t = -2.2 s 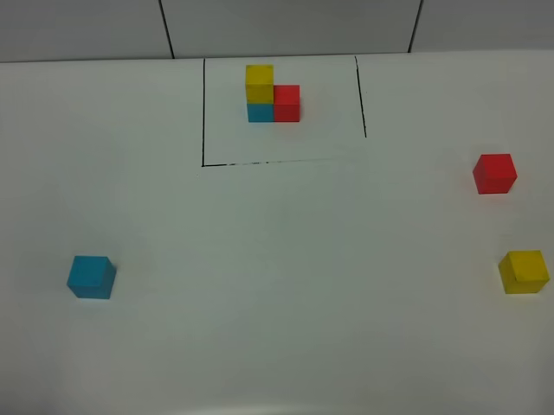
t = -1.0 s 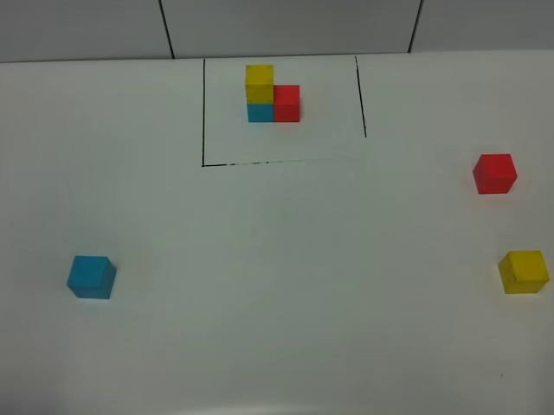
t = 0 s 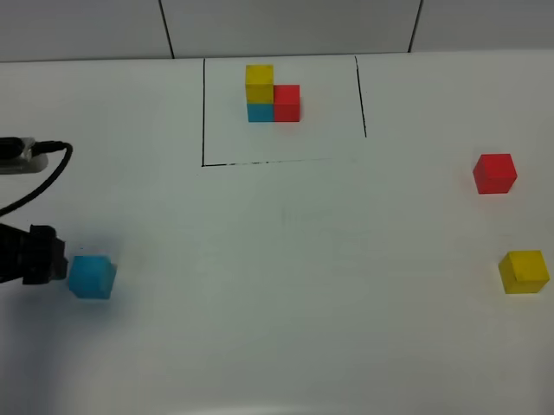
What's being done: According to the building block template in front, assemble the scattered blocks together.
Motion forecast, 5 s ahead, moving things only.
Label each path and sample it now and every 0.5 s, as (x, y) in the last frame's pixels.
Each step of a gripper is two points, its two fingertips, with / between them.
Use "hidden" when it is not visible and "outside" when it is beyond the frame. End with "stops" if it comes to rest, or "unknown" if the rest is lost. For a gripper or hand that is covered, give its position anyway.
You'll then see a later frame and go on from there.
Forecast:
blue cube: (92, 278) (92, 278) (92, 278) (90, 276) (102, 256) (154, 209) (240, 180) (281, 187) (293, 197) (293, 203) (293, 203)
left gripper: (61, 278)/(64, 263) (84, 275)/(89, 258) (112, 281)/(66, 272) (115, 288)/(65, 277) (118, 269)/(88, 253) (166, 224)/(145, 202) (244, 200)/(233, 175) (282, 211)/(278, 179) (291, 221)/(293, 188) stops

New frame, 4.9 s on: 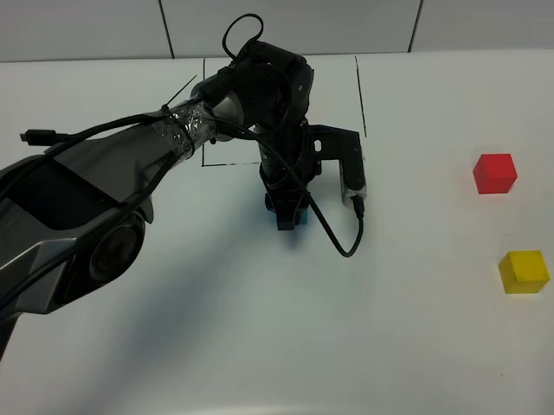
left gripper: (287, 227)/(293, 194) (299, 215)/(288, 183) (273, 154)/(261, 139) (201, 99)/(186, 84) (137, 86)/(122, 71) (67, 117)/(57, 105) (13, 190)/(4, 178) outside outside outside outside

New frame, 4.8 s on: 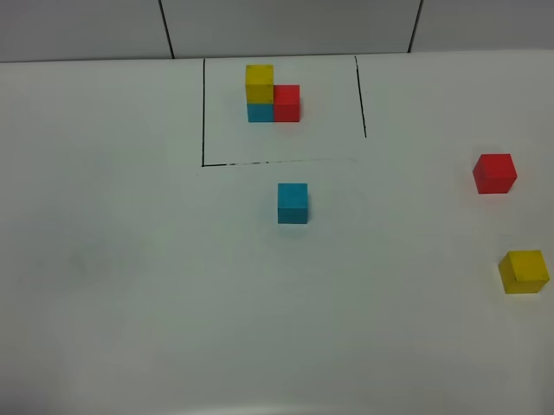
right gripper: outside outside outside outside outside outside outside (531, 247)/(528, 233) (524, 223)/(522, 210) (502, 189)/(520, 174) (463, 164)/(532, 153)

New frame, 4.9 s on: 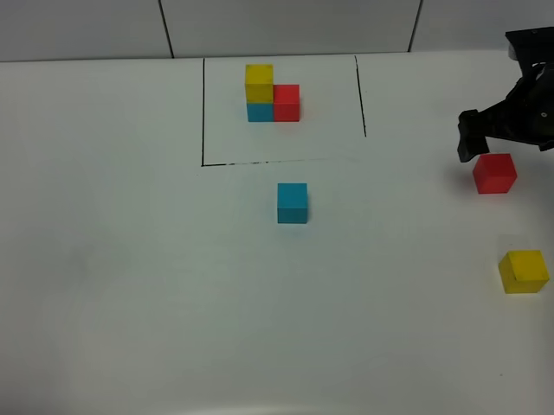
red cube: (495, 174) (495, 174) (495, 174) (445, 187) (394, 194) (356, 192) (341, 200) (332, 205) (327, 206) stops
right gripper: (464, 160)/(532, 149) (458, 183)/(530, 174) (482, 182)/(515, 175) (446, 200)/(459, 181) (406, 210)/(404, 183) (369, 208)/(365, 181) (352, 216)/(349, 188) (344, 222)/(341, 194) (340, 224)/(336, 196) stops

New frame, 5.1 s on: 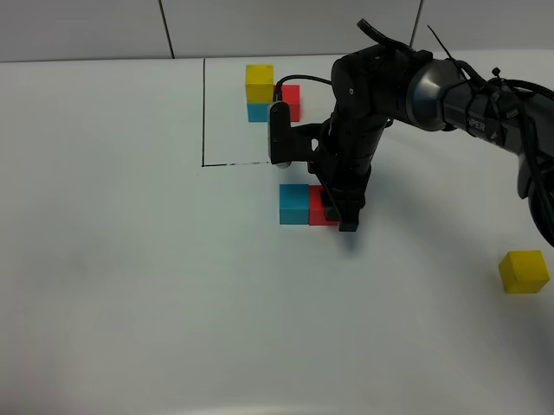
yellow cube: (524, 271) (524, 271) (524, 271) (524, 271) (524, 271) (524, 271) (524, 271) (524, 271) (524, 271) (472, 237) (411, 195)
right gripper: (338, 223)/(333, 195) (338, 224)/(333, 195) (342, 228)/(333, 191) (404, 227)/(407, 205) (464, 246)/(495, 229) (482, 262)/(533, 248) (484, 273)/(547, 263) (486, 276)/(550, 266) (489, 278)/(551, 268) (454, 253)/(492, 232) (411, 223)/(422, 188)

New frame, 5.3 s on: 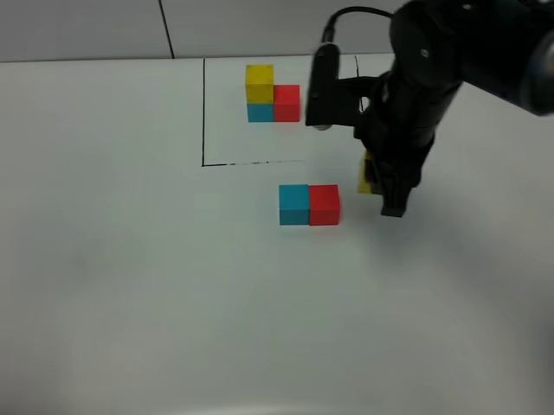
yellow cube: (377, 172) (319, 173) (299, 178) (296, 183) (297, 185) (295, 188) (295, 188) (295, 188) (295, 188) (295, 188) hidden
right gripper: (387, 206)/(383, 164) (329, 199)/(325, 164) (307, 202)/(304, 168) (303, 206)/(300, 172) (303, 208)/(300, 175) (301, 213)/(299, 178) (302, 213)/(299, 178) (303, 213)/(299, 178) (303, 213)/(299, 178) (303, 213)/(299, 178) (299, 227)/(299, 180)

